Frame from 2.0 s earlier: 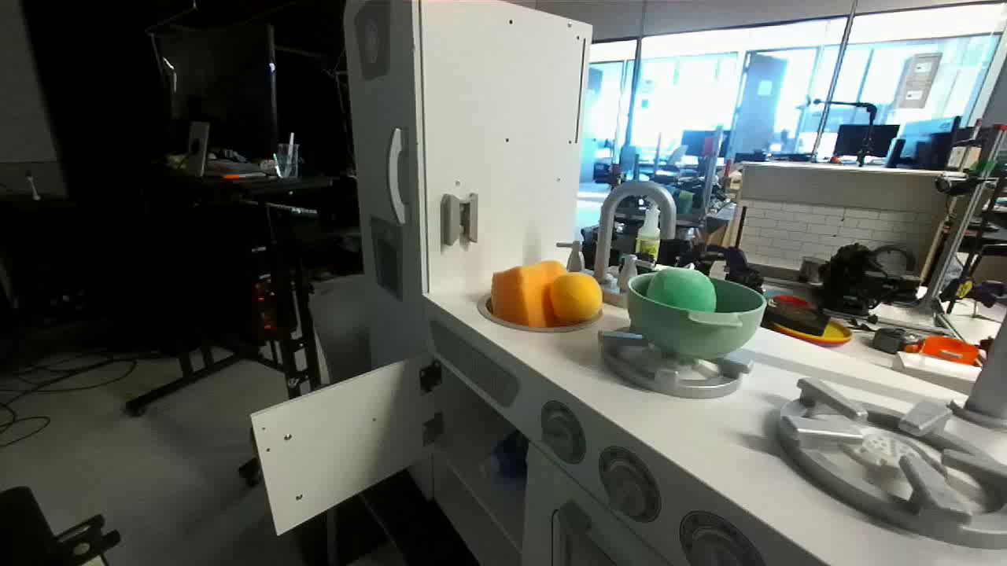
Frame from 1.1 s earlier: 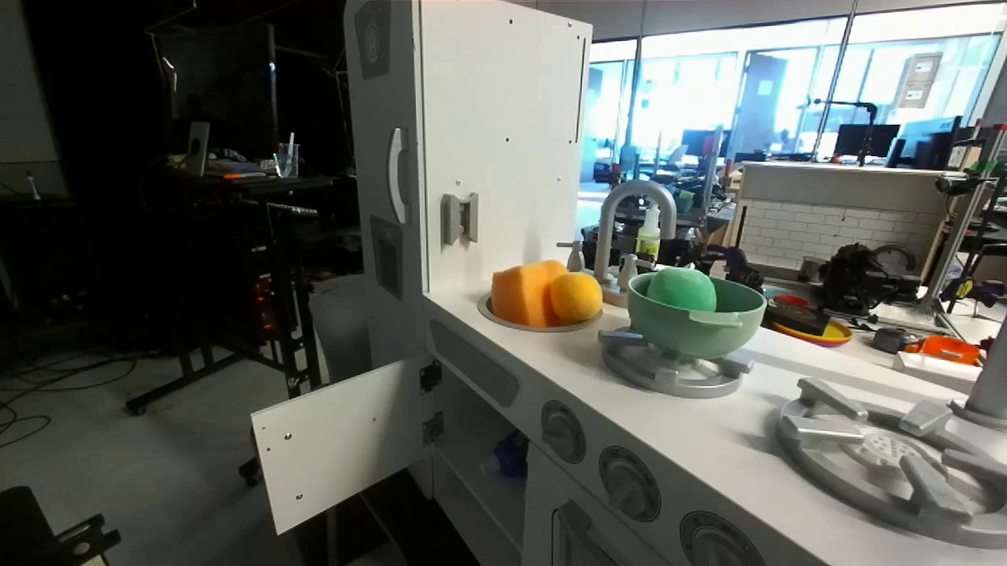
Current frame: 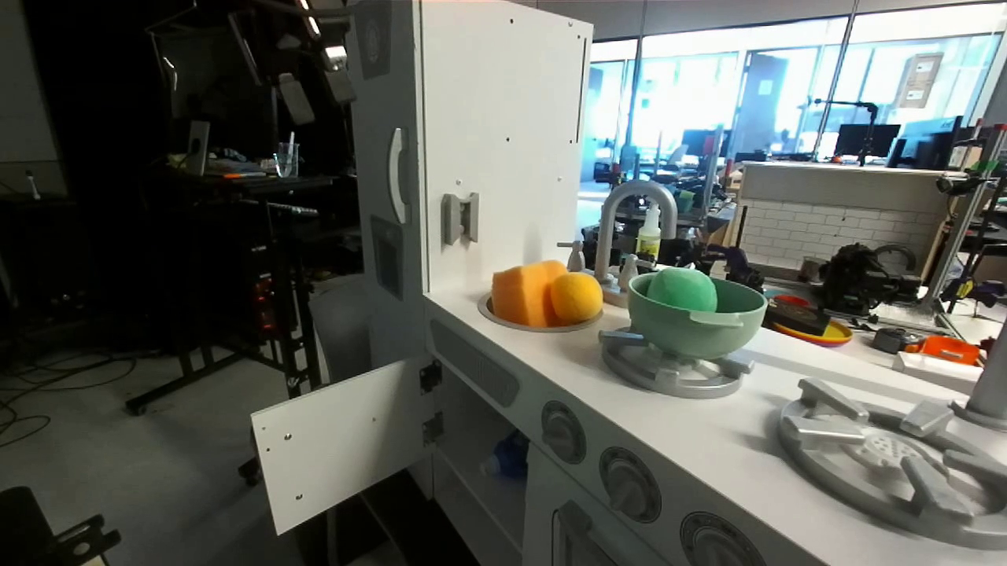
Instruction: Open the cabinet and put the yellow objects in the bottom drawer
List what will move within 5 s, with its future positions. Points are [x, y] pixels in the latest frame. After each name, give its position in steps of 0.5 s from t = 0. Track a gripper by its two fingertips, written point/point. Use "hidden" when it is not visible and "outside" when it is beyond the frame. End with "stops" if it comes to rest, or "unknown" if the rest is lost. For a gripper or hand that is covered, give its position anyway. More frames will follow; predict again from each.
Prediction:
tall white cabinet door with handle: [387, 165] [387, 165] [387, 165] [387, 165] [387, 165] [387, 165] [387, 165] [386, 165] [360, 168] [310, 171] [282, 167]
gripper: [347, 102]/[309, 123] [377, 145]/[340, 157] [385, 159]/[350, 167] [398, 167]/[365, 175] [398, 163]/[366, 170] [407, 164]/[376, 171] [403, 186]/[388, 190] [399, 193]/[393, 195] [353, 195]/[350, 196] [278, 200]/[276, 201] [140, 215]/[127, 226]

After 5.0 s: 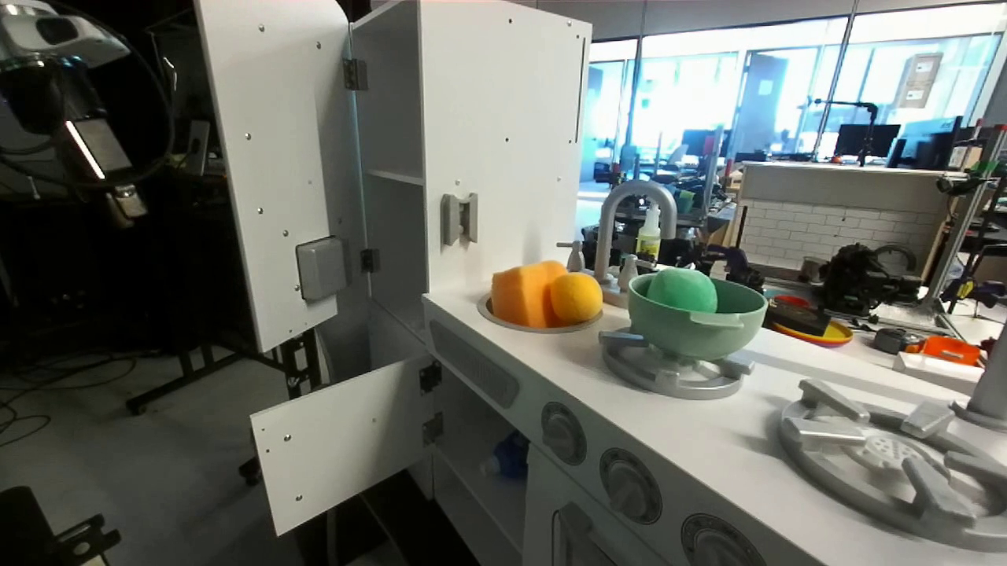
tall white cabinet door with handle: [282, 167] [267, 160] [281, 154] [299, 150] stops
gripper: [140, 215]/[127, 226] [54, 112]/[16, 149] outside/[122, 49] [420, 64]/[343, 118] [475, 193]/[403, 218] [513, 250]/[443, 263] [527, 271]/[465, 275] [542, 268]/[483, 269] [545, 285]/[490, 281] [548, 287]/[498, 283] [533, 291]/[511, 289]

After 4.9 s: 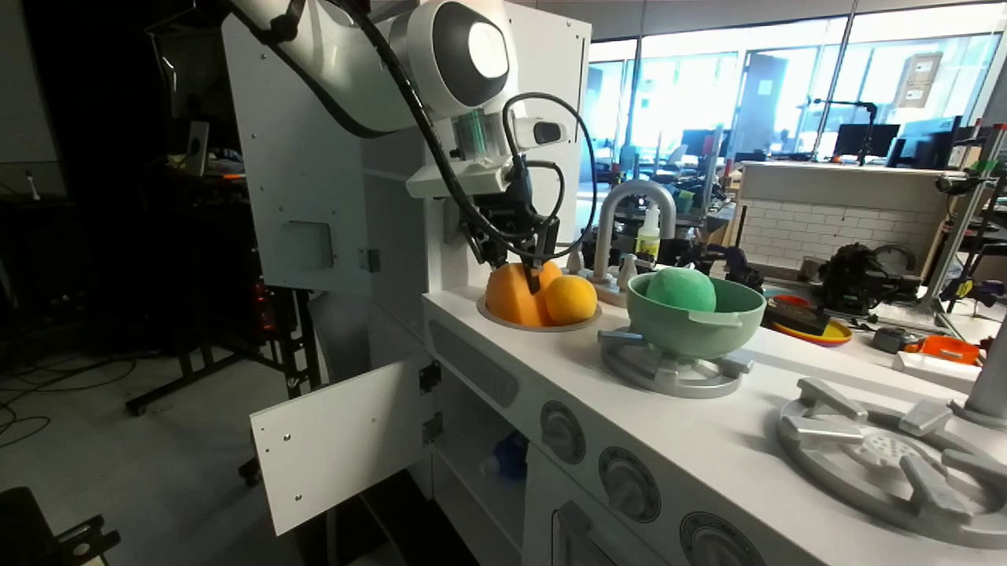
yellow-orange sponge: [526, 296] [525, 283] [524, 271] [498, 245] [454, 210] [405, 179] [340, 164] [274, 149] [293, 187] [332, 238] [369, 260]
yellow toy fruit: [570, 300] [570, 300] [571, 299] [566, 304] [559, 313] [552, 321] stops
gripper: [535, 291]/[510, 289] [524, 287]/[518, 287] [524, 268]/[518, 267] [515, 236]/[508, 236] [469, 210]/[462, 210] [402, 159]/[392, 161] [276, 124]/[268, 126] [252, 118]/[244, 122] [286, 180]/[281, 185] [324, 236]/[320, 241] [361, 250]/[358, 254]

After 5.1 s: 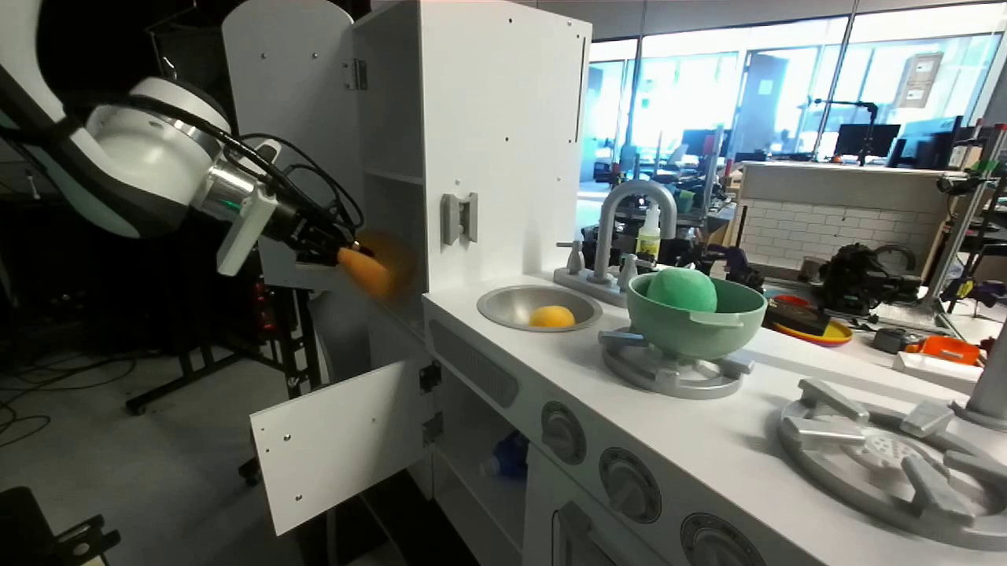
yellow-orange sponge: [379, 264] [417, 268] [434, 278] [433, 286] stops
gripper: [371, 256]/[368, 260] [414, 258]/[411, 262] [439, 249]/[433, 261] [437, 241]/[421, 272] [419, 236]/[399, 271] [405, 219]/[380, 257] [392, 201]/[355, 242] [384, 161]/[329, 204] [416, 125]/[327, 175] [513, 197]/[424, 233] [534, 248]/[467, 261]

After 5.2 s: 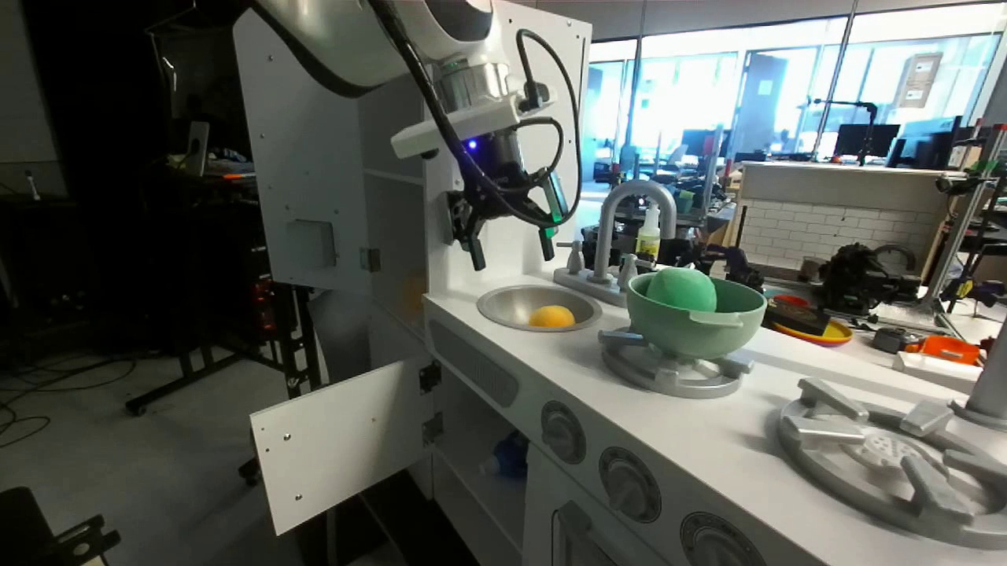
yellow toy fruit: [552, 321] [552, 321] [552, 321] [552, 321] [552, 321] [549, 321] [543, 319] [554, 295] [548, 246] [530, 189] [432, 177]
gripper: [548, 259]/[485, 269] [575, 294]/[513, 301] [580, 313]/[518, 319] [581, 312]/[520, 317] [576, 323]/[515, 327] [572, 337]/[522, 338] [556, 348]/[537, 348] [568, 317]/[553, 318] [567, 264]/[551, 267] [545, 217]/[528, 221] [509, 155]/[489, 159]

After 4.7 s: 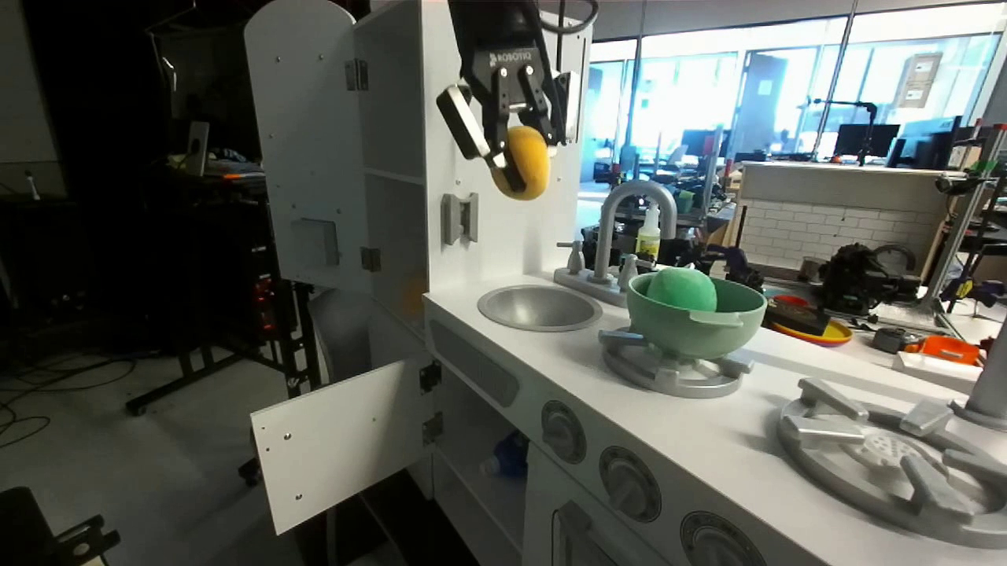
yellow toy fruit: [521, 162] [355, 190] [189, 218] [171, 235] [253, 263] [318, 297] [371, 261] [396, 277] hidden hidden hidden
gripper: [542, 188]/[523, 193] [429, 157]/[407, 162] [229, 231]/[205, 242] [210, 244]/[191, 258] [291, 258]/[280, 273] [342, 302]/[334, 314] [395, 261]/[388, 271] [417, 274]/[412, 284] [452, 263]/[448, 273] [469, 262]/[459, 284] [462, 243]/[445, 285]

